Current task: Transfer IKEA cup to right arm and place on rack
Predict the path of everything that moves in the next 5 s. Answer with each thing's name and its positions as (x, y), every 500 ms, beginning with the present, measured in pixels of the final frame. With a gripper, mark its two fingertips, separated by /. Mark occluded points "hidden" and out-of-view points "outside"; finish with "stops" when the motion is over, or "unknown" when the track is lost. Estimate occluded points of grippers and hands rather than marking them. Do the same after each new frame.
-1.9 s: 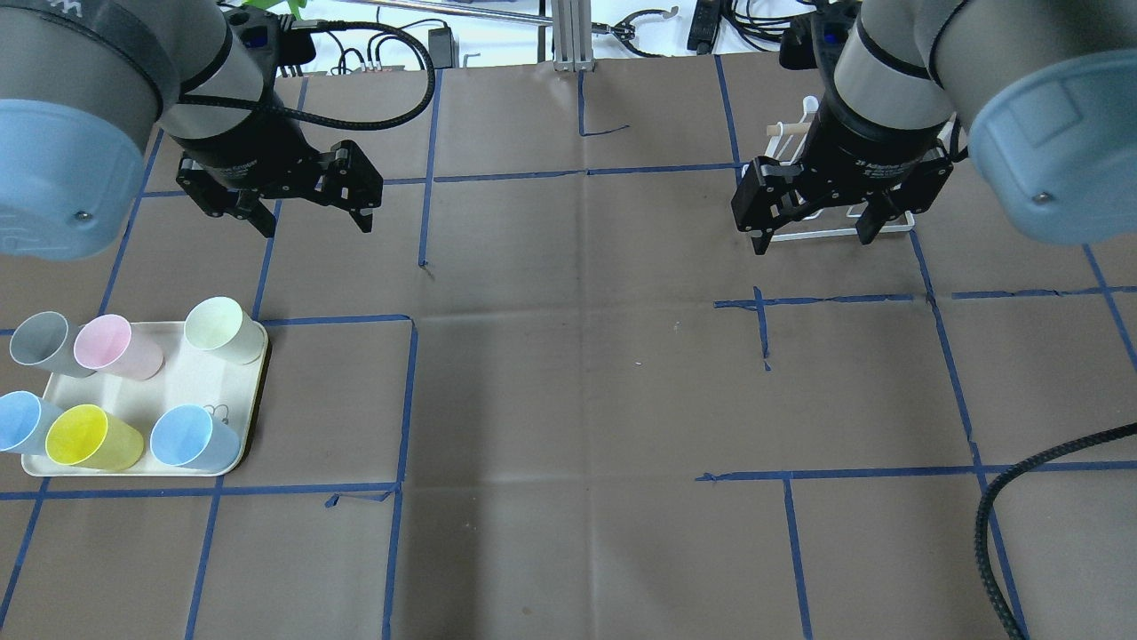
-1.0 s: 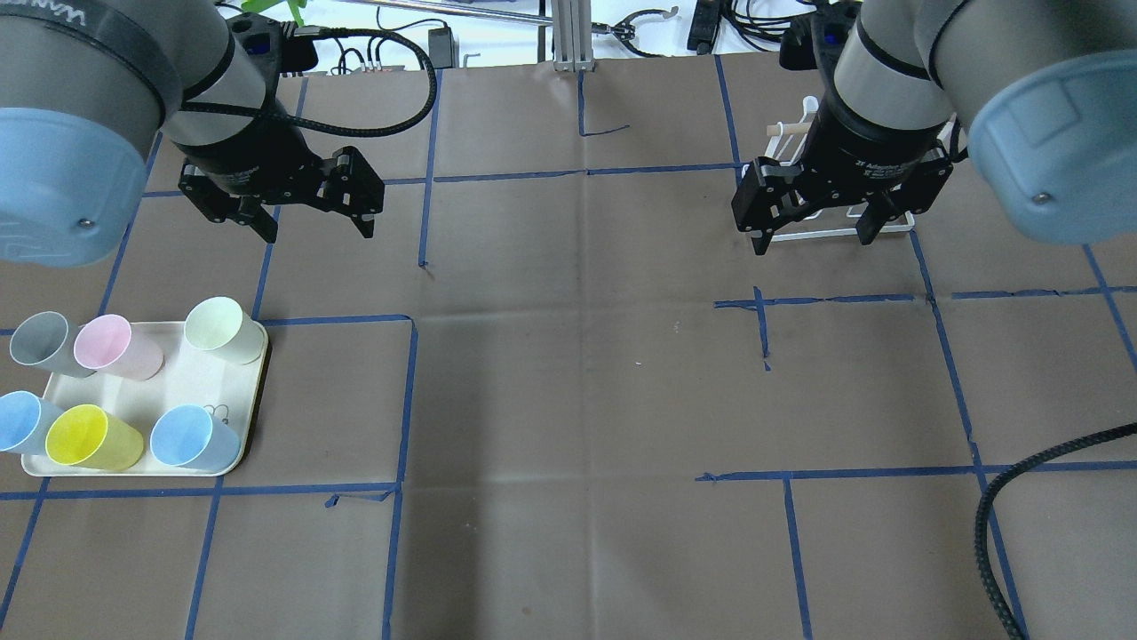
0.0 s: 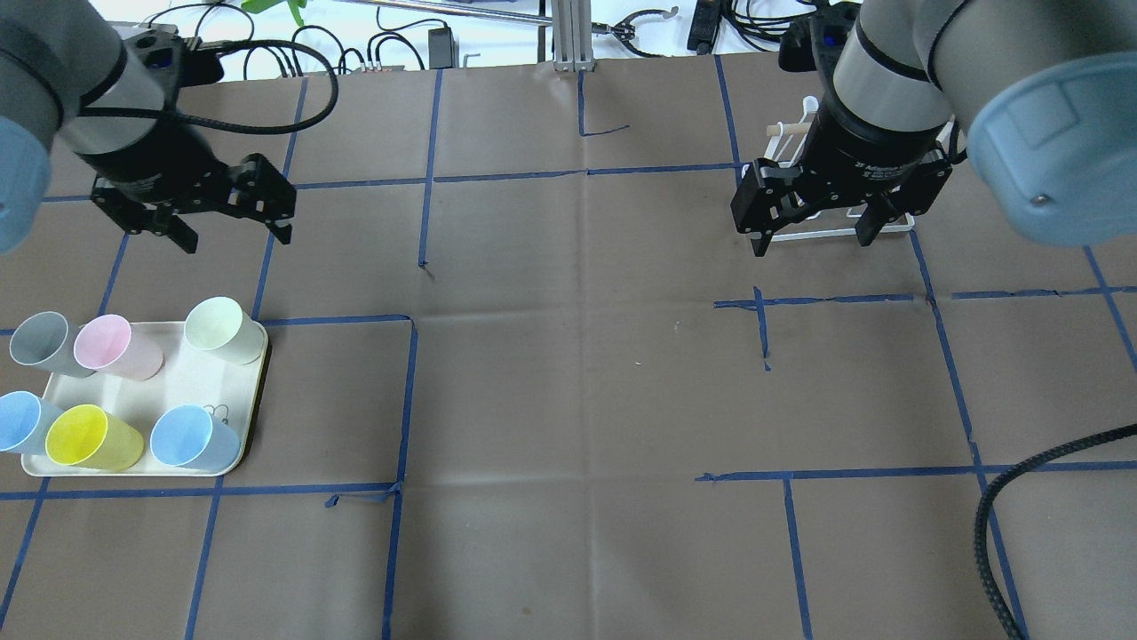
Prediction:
pale white cup: (226, 331) (226, 331) (226, 331) (226, 331) (226, 331) (226, 331) (224, 331) (210, 330) (189, 307) (178, 269) (166, 230)
robot's left gripper: (202, 245)/(289, 237) (104, 289)/(185, 280) (126, 309)/(199, 302) (184, 299)/(250, 296) (210, 316)/(271, 315) (216, 341)/(277, 338) (218, 339)/(272, 337) (231, 340)/(236, 339) (202, 310)/(204, 310) (166, 251)/(168, 251) (183, 223)/(186, 222)
robot's right gripper: (760, 248)/(855, 240) (759, 250)/(855, 242) (759, 247)/(854, 239) (761, 247)/(856, 238) (764, 248)/(860, 240) (764, 245)/(859, 237) (764, 242)/(859, 234) (763, 240)/(859, 232) (763, 240)/(859, 232) (756, 238)/(851, 232) (716, 206)/(804, 204)

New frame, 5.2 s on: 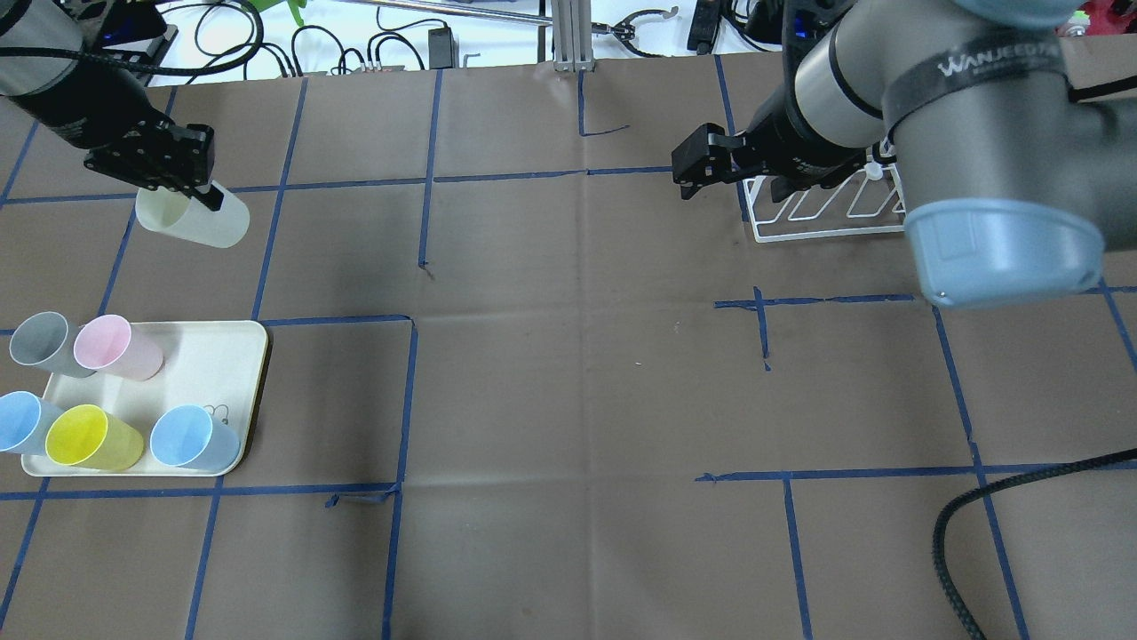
pale white cup: (192, 212) (319, 131) (431, 117) (502, 138) (542, 150) (558, 169) (566, 174) stops
robot's left gripper: (216, 203)/(218, 203) (336, 127)/(338, 127) (453, 128)/(454, 129) (515, 151)/(517, 152) (562, 170)/(563, 171) (575, 191)/(577, 192) stops
robot's right gripper: (688, 190)/(771, 195) (626, 141)/(695, 177) (608, 103)/(652, 168) (618, 97)/(634, 174) (644, 125)/(649, 201) (629, 128)/(635, 202) (606, 136)/(619, 206) (597, 146)/(611, 215) (592, 140)/(606, 209) (586, 130)/(601, 199) (572, 129)/(587, 198)

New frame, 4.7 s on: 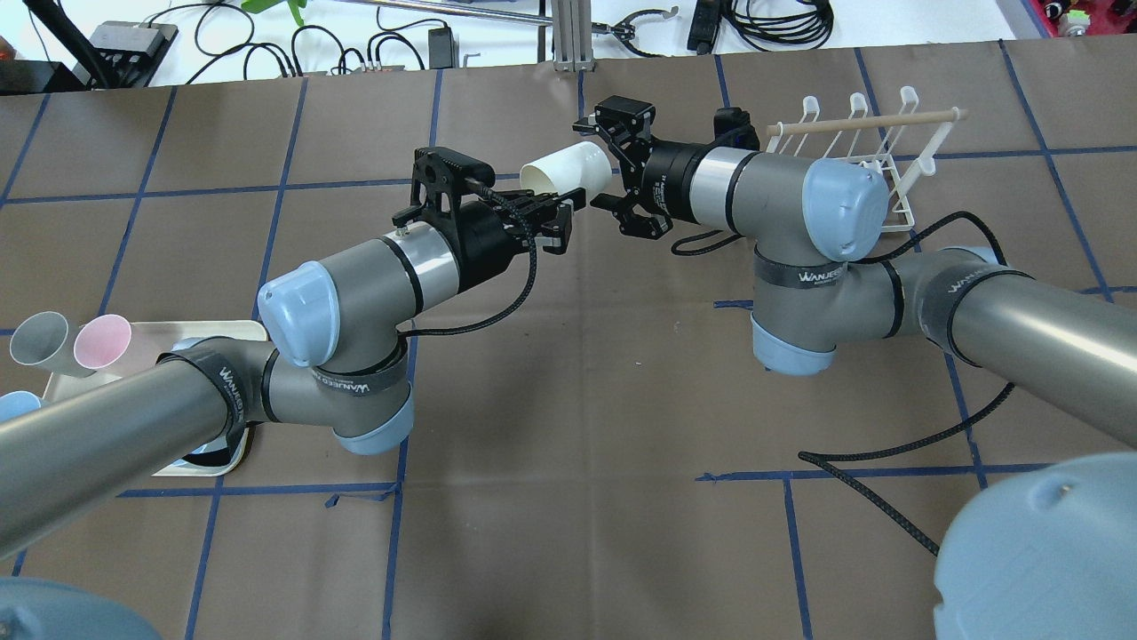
pale white cup: (567, 174) (567, 174) (567, 174) (567, 174) (565, 176) (565, 176) (573, 170) (587, 158) (656, 104) (726, 76) (796, 48)
robot's left gripper: (582, 194)/(583, 195) (582, 194)/(583, 194) (582, 193)/(583, 194) (582, 193)/(583, 194) (581, 193)/(583, 194) (580, 192)/(585, 194) (554, 185)/(598, 199) (504, 190)/(560, 204) (429, 183)/(484, 189) (392, 160)/(450, 150) (351, 182)/(420, 160)
robot's right gripper: (579, 127)/(594, 197) (567, 132)/(583, 200) (557, 141)/(575, 209) (559, 137)/(576, 206) (556, 144)/(571, 202) (558, 146)/(570, 197) (558, 146)/(571, 197) (582, 122)/(593, 174) (649, 64)/(662, 114) (718, 47)/(748, 81) (783, 17)/(830, 30)

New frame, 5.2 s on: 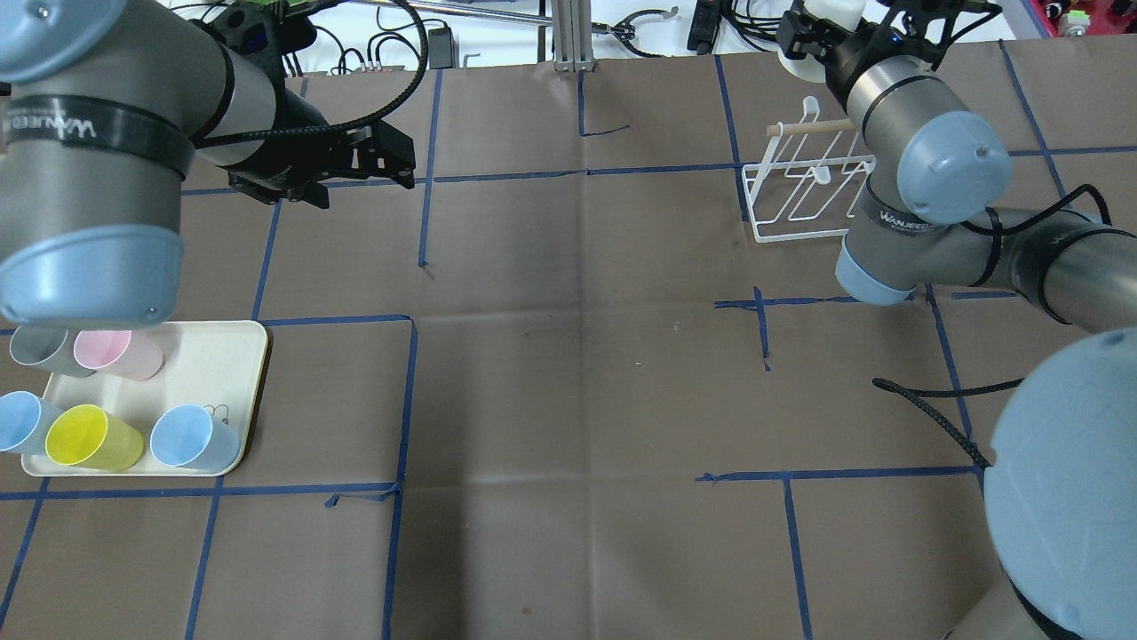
pale white cup: (819, 36) (849, 26) (848, 36) (841, 53) (831, 71) (810, 112) (803, 122) stops
robot's left gripper: (332, 198)/(409, 180) (278, 240)/(367, 229) (268, 241)/(359, 232) (247, 245)/(336, 242) (174, 290)/(257, 289) (132, 373)/(208, 371) (105, 433)/(180, 429) (131, 442)/(202, 439) (157, 446)/(226, 444) (170, 444)/(236, 442) (182, 447)/(244, 445)
robot's right gripper: (796, 9)/(846, 18) (818, 11)/(870, 14) (817, 26)/(867, 29) (809, 45)/(857, 48) (801, 61)/(848, 63) (791, 67)/(844, 70) (787, 68)/(851, 72) (795, 44)/(862, 48) outside outside outside

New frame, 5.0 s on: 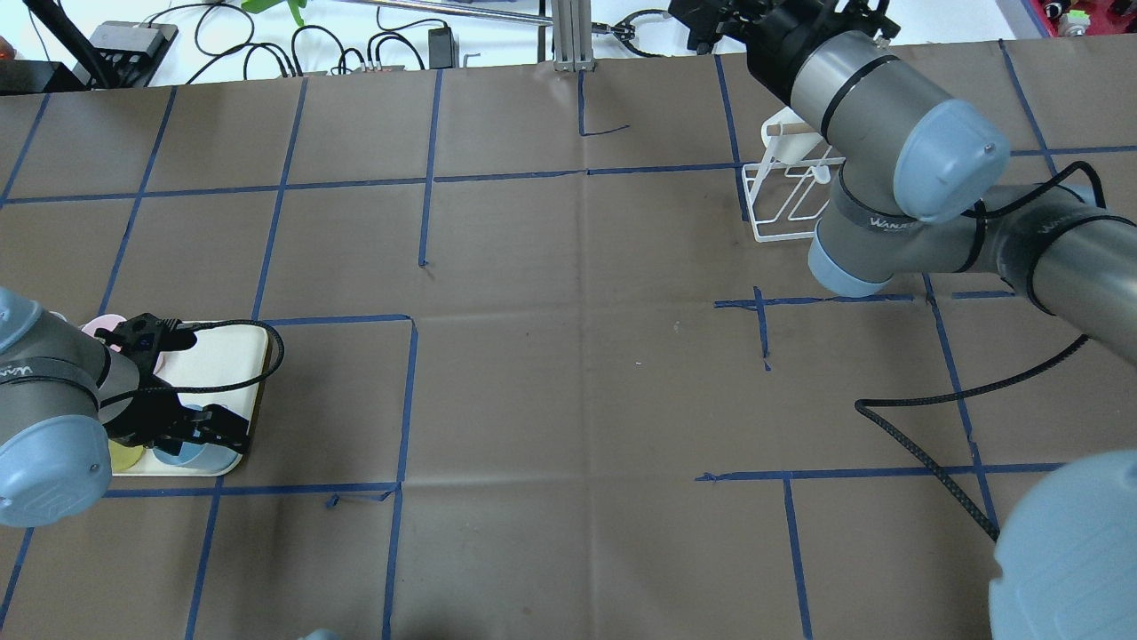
light blue cup: (194, 437) (191, 435) (175, 422) (130, 357) (77, 265) (133, 188) (243, 100) (328, 70) (395, 95) (461, 121) (501, 133)
robot's left gripper: (182, 447)/(244, 445) (193, 449)/(237, 449) (204, 432)/(206, 432) (160, 357)/(162, 357) (75, 262)/(77, 262) (151, 184)/(152, 184) (255, 102)/(256, 102) (342, 78)/(344, 79) (408, 129)/(410, 130) (471, 155)/(472, 156) (541, 156)/(543, 157)
robot's right gripper: outside outside/(676, 38) (607, 38)/(639, 100) (601, 45)/(621, 119) (603, 34)/(618, 110) (606, 32)/(612, 114) (607, 34)/(610, 118) (602, 42)/(606, 125) (580, 60)/(586, 142) (589, 57)/(595, 138) (588, 75)/(595, 152)

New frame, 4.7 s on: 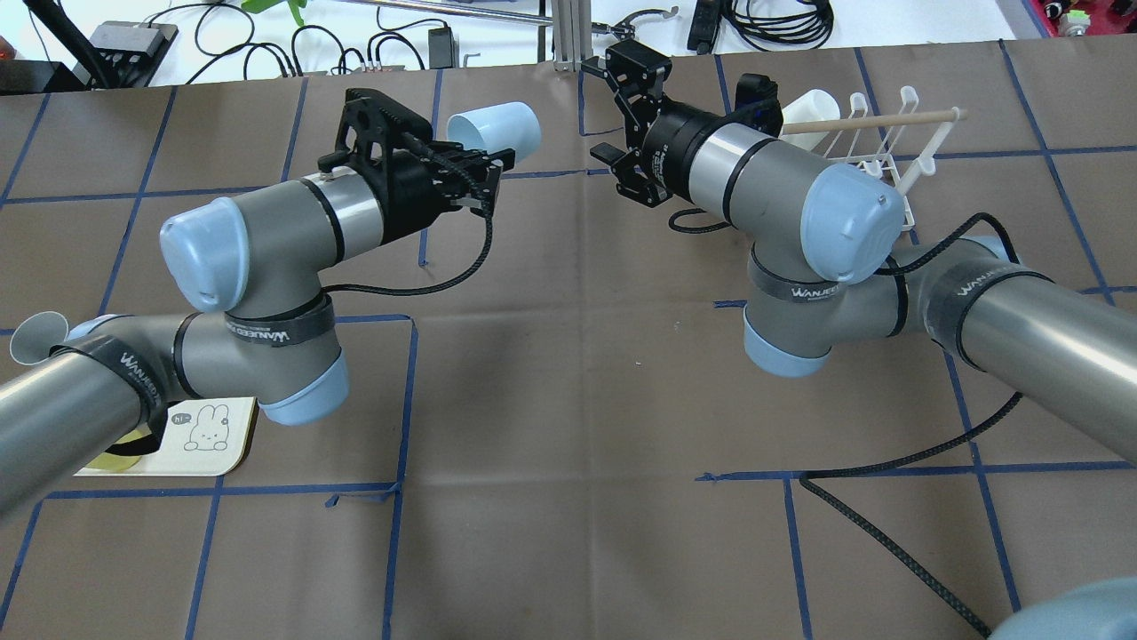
light blue cup: (494, 133) (508, 133) (521, 133) stops
robot's left gripper: (509, 155)/(511, 156) (551, 158)/(552, 159) (552, 158)/(554, 159) (545, 154)/(547, 155) (547, 155)/(548, 156) (549, 157)/(551, 158) (549, 157)/(551, 158) (549, 156)/(551, 157) (549, 156)/(551, 157) (548, 155)/(551, 156) (539, 147)/(559, 157)
robot's right gripper: (590, 65)/(596, 144) (588, 79)/(596, 155) (587, 91)/(597, 165) (577, 98)/(588, 170) (563, 103)/(575, 175) (552, 98)/(561, 172) (549, 92)/(557, 166) (543, 96)/(551, 170) (541, 97)/(549, 170) (535, 106)/(541, 159) (531, 107)/(538, 160)

